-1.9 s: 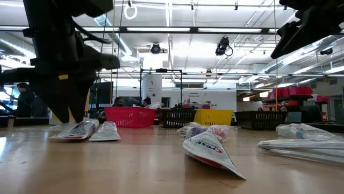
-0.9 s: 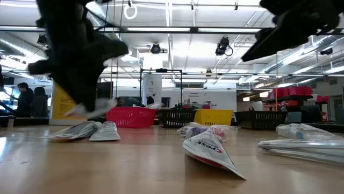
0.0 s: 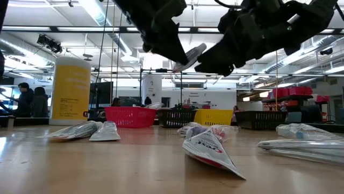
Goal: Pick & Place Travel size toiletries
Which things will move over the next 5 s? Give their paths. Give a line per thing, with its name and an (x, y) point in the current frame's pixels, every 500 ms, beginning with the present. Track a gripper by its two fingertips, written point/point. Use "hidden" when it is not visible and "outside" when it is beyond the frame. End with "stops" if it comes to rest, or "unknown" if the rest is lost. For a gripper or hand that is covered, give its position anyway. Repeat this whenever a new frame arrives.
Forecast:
small white toothpaste tube: (190, 58) (191, 59) (191, 59) (191, 59) (195, 65) (205, 80) (248, 85) (253, 103) hidden hidden hidden
robot's left gripper: (185, 63)/(187, 63) (188, 62)/(189, 62) (187, 63)/(188, 62) (187, 63)/(188, 63) (187, 63)/(188, 63) (184, 63)/(188, 63) (184, 63)/(189, 62) (184, 63)/(189, 62) (184, 63)/(188, 62) (183, 64)/(188, 63) (157, 81)/(165, 79)
robot's right gripper: (198, 58)/(195, 68) (192, 50)/(191, 59) (192, 52)/(191, 58) (192, 53)/(191, 57) (191, 54)/(191, 58) (206, 77)/(206, 79) (246, 82)/(250, 82) (253, 105)/(257, 105) (255, 109)/(263, 110) (240, 97)/(247, 101) (230, 73)/(231, 81)

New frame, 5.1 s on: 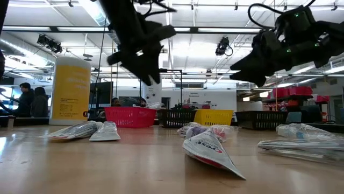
plastic-wrapped white toothbrush: hidden hidden hidden hidden hidden hidden hidden (20, 122) (66, 108) (122, 85) (143, 87)
robot's left gripper: (150, 85)/(158, 83) (100, 93)/(114, 91) (3, 95)/(30, 95) outside outside outside outside outside (53, 116)/(55, 115) (129, 84)/(130, 84) (143, 87)/(144, 87)
robot's right gripper: (230, 68)/(230, 77) (231, 69)/(230, 77) (225, 44)/(226, 51) (226, 42)/(226, 48) (226, 46)/(226, 54) (226, 49)/(226, 56) (226, 51)/(226, 59) (226, 52)/(226, 58) (226, 51)/(226, 59) (227, 56)/(226, 63) (227, 57)/(227, 64)

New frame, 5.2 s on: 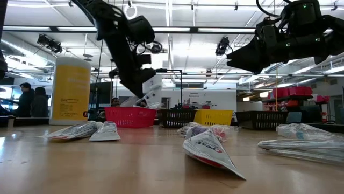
plastic-wrapped white toothbrush: (141, 96) (139, 105) (139, 108) stops
robot's left gripper: (141, 96)/(142, 97) (136, 104)/(137, 104) (134, 104)/(137, 105) (152, 90)/(155, 89) (162, 73)/(164, 70) (144, 70)/(148, 62) (10, 54)/(22, 40) outside outside outside outside
robot's right gripper: (227, 57)/(227, 64) (227, 57)/(227, 64) (229, 64)/(228, 72) (232, 62)/(229, 70) (233, 67)/(229, 74) (232, 68)/(228, 74) (227, 64)/(226, 69) (229, 68)/(227, 72) (228, 64)/(226, 70) stops

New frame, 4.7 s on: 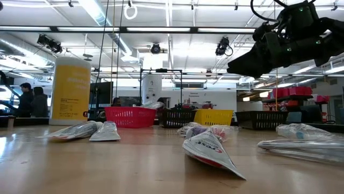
long clear plastic toiletry packet: hidden hidden (44, 107) (142, 90) (172, 86) (176, 92) (175, 103) (175, 110) hidden hidden hidden
robot's left gripper: outside outside (66, 109)/(70, 108) (154, 89)/(157, 90) (177, 84)/(180, 84) (178, 97)/(181, 97) (178, 108)/(181, 108) (175, 116)/(178, 116) (177, 112)/(183, 113) (178, 88)/(186, 87) (156, 88)/(164, 89)
robot's right gripper: (228, 65)/(227, 70) (228, 65)/(227, 71) (229, 64)/(227, 70) (237, 85)/(235, 90) (241, 84)/(237, 91) (240, 84)/(237, 91) (243, 89)/(239, 95) (243, 89)/(240, 96) (245, 91)/(241, 98) (251, 93)/(245, 100) (261, 84)/(251, 95)

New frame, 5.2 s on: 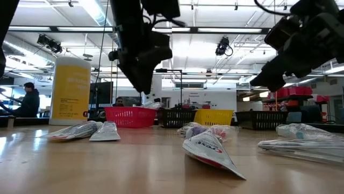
plastic-wrapped blue razor: (312, 133) (312, 133) (312, 133) (312, 133) (312, 133) (312, 133) (312, 133) (302, 123) (286, 107) (270, 91) (233, 90)
robot's left gripper: (140, 92)/(147, 94) (141, 101)/(148, 99) (152, 98)/(159, 94) (152, 99)/(159, 94) (151, 99)/(158, 95) (151, 99)/(158, 95) (151, 99)/(158, 95) (152, 99)/(158, 95) (152, 98)/(159, 95) (155, 96)/(161, 92) (155, 95)/(162, 91)
robot's right gripper: (262, 71)/(251, 84) (270, 67)/(256, 83) outside outside outside outside outside outside outside (267, 95)/(267, 96) (213, 88)/(214, 88)

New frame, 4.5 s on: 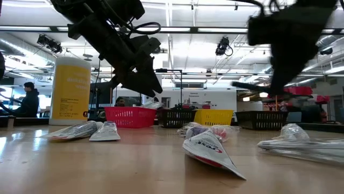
plastic-wrapped blue razor: (270, 91) (233, 90) (209, 98) hidden hidden hidden hidden hidden hidden hidden hidden
robot's left gripper: (155, 96)/(161, 92) (155, 95)/(162, 91) (158, 91)/(165, 87) (158, 91)/(165, 87) (157, 88)/(164, 84) (130, 79)/(138, 75) (84, 90)/(94, 85) (62, 123)/(73, 119) (41, 140)/(53, 138) (59, 112)/(74, 109) (80, 119)/(96, 117)
robot's right gripper: (267, 95)/(267, 96) (213, 88)/(214, 88) (206, 99)/(208, 100) (209, 113)/(211, 113) (206, 111)/(212, 112) (201, 93)/(204, 96) (201, 92)/(204, 96) (197, 87)/(200, 91) (193, 82)/(196, 88) stops

